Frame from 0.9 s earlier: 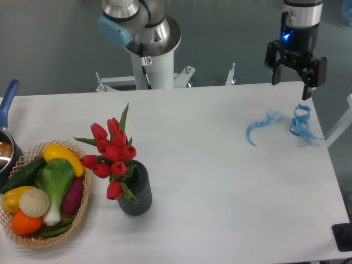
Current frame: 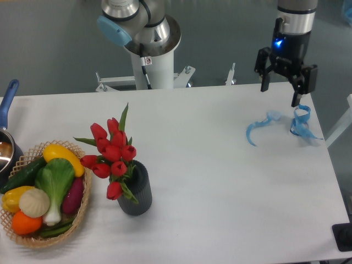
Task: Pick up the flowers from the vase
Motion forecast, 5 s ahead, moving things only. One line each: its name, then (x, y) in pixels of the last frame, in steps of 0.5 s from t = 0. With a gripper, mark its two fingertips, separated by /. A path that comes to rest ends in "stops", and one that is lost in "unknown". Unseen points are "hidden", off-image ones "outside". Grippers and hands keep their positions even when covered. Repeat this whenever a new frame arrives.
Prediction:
red tulip bouquet: (113, 157) (113, 157) (113, 157) (113, 157) (113, 157) (112, 158) (112, 160) (112, 162) (112, 164) (110, 155) (105, 130)
gripper: (293, 104)/(265, 90) (271, 122)/(241, 108) (223, 142)/(194, 123) (174, 164)/(151, 141) (147, 176)/(129, 151) (134, 179)/(117, 153) (131, 186)/(114, 159) (125, 184)/(114, 167) (123, 180)/(117, 171) (122, 173)/(114, 163) (119, 158)/(109, 148)

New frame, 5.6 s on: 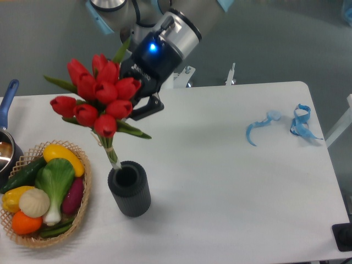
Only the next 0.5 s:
red tulip bouquet: (100, 103) (173, 106)
gripper: (107, 128)/(95, 117) (163, 119)/(149, 110)

